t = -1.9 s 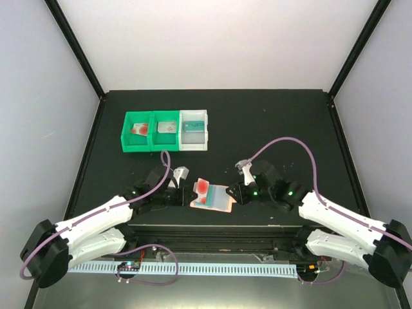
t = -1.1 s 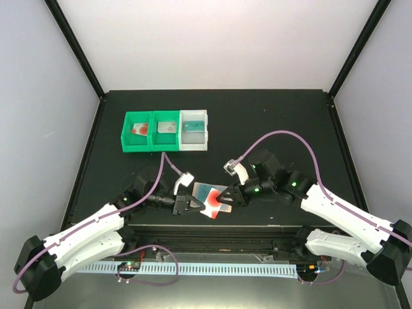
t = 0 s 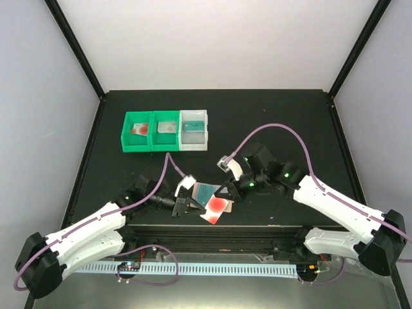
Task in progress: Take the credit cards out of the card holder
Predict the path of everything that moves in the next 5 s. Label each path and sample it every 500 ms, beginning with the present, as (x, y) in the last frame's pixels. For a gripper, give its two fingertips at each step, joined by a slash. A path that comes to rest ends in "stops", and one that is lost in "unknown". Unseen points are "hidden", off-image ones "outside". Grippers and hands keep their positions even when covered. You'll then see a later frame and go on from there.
red and white card: (215, 209) (212, 203) (205, 179) (201, 162) (200, 163) (199, 163) (185, 157) (166, 148) (148, 139) (136, 130) (135, 124)
robot's left gripper: (205, 211)/(205, 211) (196, 192)/(204, 197) (186, 182)/(195, 179) (190, 176)/(191, 171) (192, 169)/(192, 168) (190, 167)/(190, 167) (178, 164)/(178, 164) (160, 149)/(161, 149) (143, 139)/(143, 139) (128, 128)/(129, 128) (129, 123)/(129, 123)
robot's right gripper: (216, 195)/(216, 195) (214, 191)/(214, 191) (212, 163)/(212, 163) (212, 154)/(212, 154) (212, 155)/(212, 155) (212, 157)/(216, 158) (217, 165)/(232, 165) (222, 170)/(238, 167) (222, 173)/(238, 169) stops

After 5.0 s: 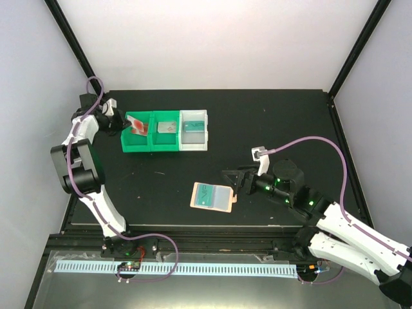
robot's left gripper: (130, 124)/(130, 124) (135, 126)/(135, 125) (137, 125)/(138, 124) (135, 125)/(139, 122) (134, 122)/(139, 118) (124, 123)/(137, 113) (126, 142)/(142, 131) (150, 156)/(163, 150) (174, 175)/(184, 173) (188, 192)/(195, 190) (196, 201)/(200, 200)
robot's right gripper: (222, 173)/(238, 168) (222, 173)/(238, 168) (222, 172)/(239, 168) (223, 171)/(239, 168) (224, 172)/(241, 168) (227, 173)/(243, 171) (231, 175)/(249, 174) (225, 181)/(239, 181) (222, 183)/(231, 184) (222, 185)/(230, 186) (221, 187)/(229, 187)

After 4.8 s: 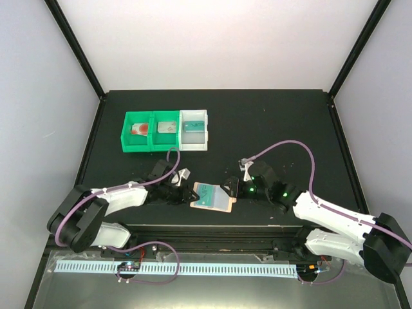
teal VIP card: (205, 195) (209, 196) (209, 197) (209, 197) stops
robot's left gripper: (194, 199)/(199, 198) (201, 205)/(205, 204) (201, 200)/(206, 199) (201, 203)/(202, 203) stops
robot's right gripper: (221, 185)/(229, 186) (219, 188)/(227, 188) (221, 192)/(226, 192) (217, 197)/(221, 197) (215, 200)/(219, 200) (215, 199)/(216, 200) (216, 199)/(216, 199) (219, 200)/(220, 200) (219, 200)/(219, 200) (221, 200)/(222, 200) (217, 199)/(219, 199)

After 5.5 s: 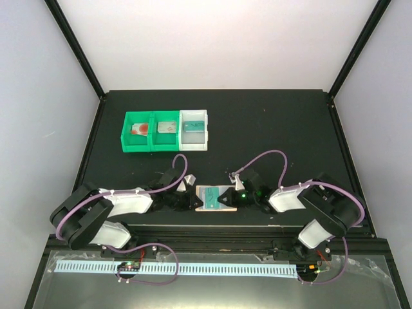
teal VIP card: (212, 198) (216, 196) (221, 194) (221, 190) (218, 183) (215, 179) (213, 184) (212, 199) (212, 206) (212, 205) (211, 199)
robot's left gripper: (201, 204)/(203, 204) (202, 204)/(203, 204) (200, 204)/(203, 203) (201, 195)/(211, 192) (207, 188)/(211, 185) (208, 184)/(209, 183) (205, 189)/(206, 189) (203, 203)/(203, 203) (203, 208)/(203, 209) (204, 208)/(204, 208) (195, 191)/(201, 196)
robot's right gripper: (218, 199)/(218, 199) (223, 198)/(223, 198) (227, 195)/(227, 195) (226, 192)/(226, 192) (223, 182)/(223, 182) (224, 180)/(224, 180) (225, 179)/(227, 178) (217, 181)/(220, 178) (215, 194)/(217, 190) (215, 197)/(215, 196) (214, 192)/(214, 192)

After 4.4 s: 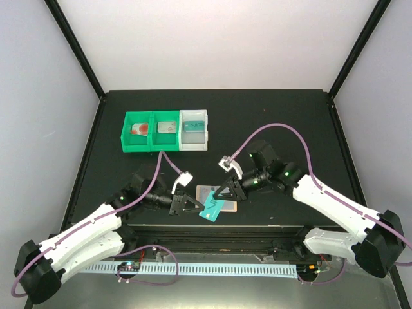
teal VIP card: (212, 206) (212, 202) (206, 180) (204, 167) (203, 162) (198, 159) (192, 152) (186, 135) (191, 123) (192, 119) (193, 120)
robot's left gripper: (203, 208)/(203, 208) (199, 197)/(203, 201) (183, 179)/(192, 181) (193, 174)/(196, 172) (195, 171)/(195, 170) (191, 169)/(191, 169) (183, 158)/(183, 158) (177, 142)/(178, 142) (184, 126)/(184, 125) (187, 120)/(188, 119) (188, 124)/(190, 123)
robot's right gripper: (214, 197)/(215, 195) (214, 194)/(214, 194) (211, 173)/(211, 173) (212, 162)/(212, 162) (212, 157)/(212, 157) (212, 157)/(214, 162) (217, 169)/(227, 173) (222, 176)/(234, 176) (226, 178)/(240, 177) (227, 178)/(242, 178) (229, 176)/(244, 176)

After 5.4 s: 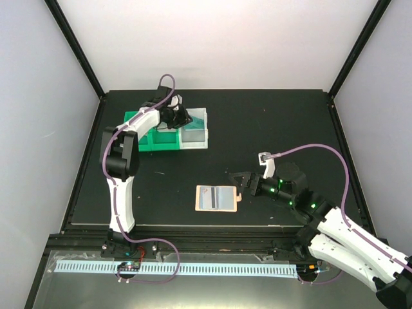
robot's left gripper: (187, 123)/(192, 120) (185, 113)/(194, 108) (175, 130)/(191, 124) (168, 160)/(185, 156) (169, 174)/(183, 172) (173, 178)/(185, 174) (174, 185)/(185, 182) (178, 192)/(187, 187) (193, 197)/(199, 192) (200, 196)/(207, 192) (203, 195)/(208, 192)
robot's right gripper: (230, 176)/(245, 176) (230, 178)/(246, 178) (230, 181)/(244, 182) (228, 186)/(234, 187) (221, 195)/(226, 196) (216, 197)/(220, 197) (213, 199)/(217, 199) (217, 200)/(217, 200) stops

